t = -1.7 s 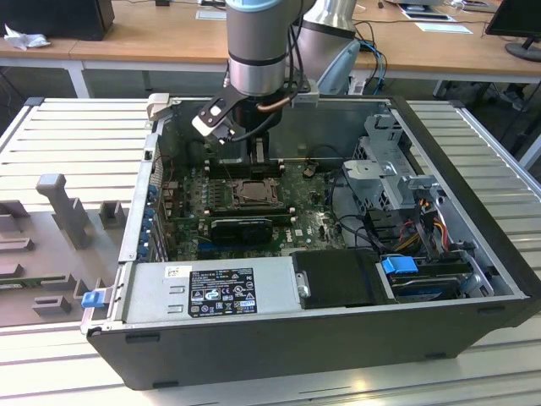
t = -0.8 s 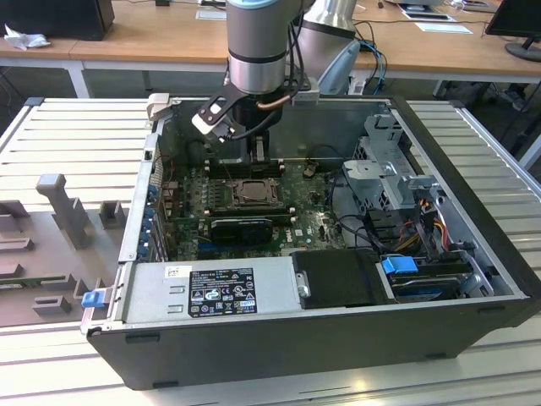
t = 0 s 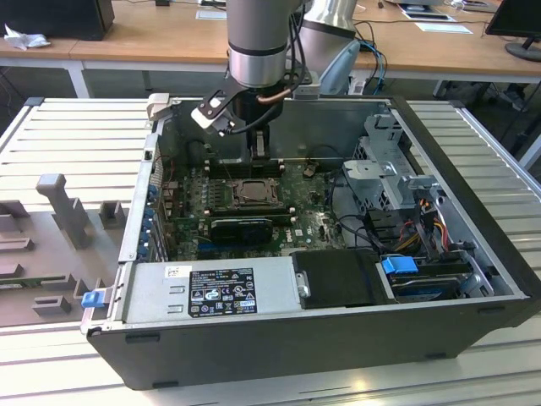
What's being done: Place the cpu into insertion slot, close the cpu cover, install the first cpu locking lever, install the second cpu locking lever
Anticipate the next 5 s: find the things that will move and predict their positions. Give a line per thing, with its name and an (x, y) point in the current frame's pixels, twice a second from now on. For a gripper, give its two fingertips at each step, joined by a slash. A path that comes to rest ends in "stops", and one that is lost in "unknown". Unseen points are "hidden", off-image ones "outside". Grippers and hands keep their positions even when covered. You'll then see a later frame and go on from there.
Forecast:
gripper: (257, 175)/(257, 175) (258, 172)/(258, 172) (258, 167)/(258, 167) stops

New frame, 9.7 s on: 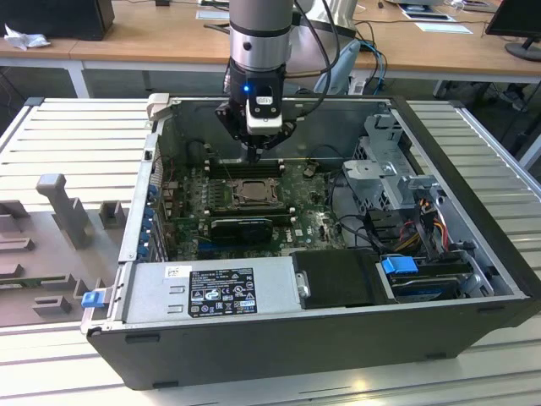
gripper: (254, 163)/(253, 163) (254, 163)/(253, 163) (253, 163)/(253, 163) (253, 163)/(252, 163) (252, 163)/(252, 163) (250, 163)/(250, 163) (244, 163)/(244, 163) (241, 164)/(240, 164) (226, 165)/(226, 165) (215, 166)/(215, 166) (212, 164)/(212, 164)

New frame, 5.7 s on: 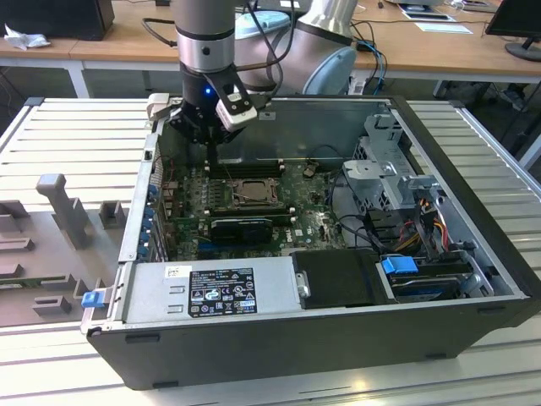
metal CPU locking lever: (226, 167) (226, 167) (227, 167) (229, 167) (231, 167) (236, 167) (248, 170) stops
gripper: (213, 160)/(212, 160) (215, 159)/(215, 159) (217, 159)/(216, 159) (220, 160)/(219, 160) (225, 160)/(225, 160) (230, 160)/(229, 160) (232, 160)/(231, 160) (233, 160)/(233, 160) stops

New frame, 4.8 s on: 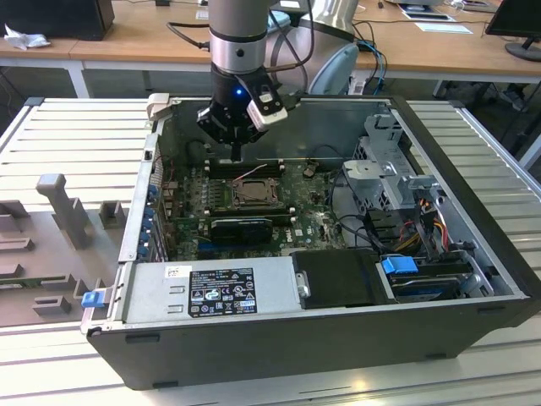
gripper: (236, 160)/(236, 160) (238, 158)/(238, 158) (241, 161)/(241, 161) (245, 164)/(245, 164) (247, 166)/(247, 166) (248, 167)/(248, 167) stops

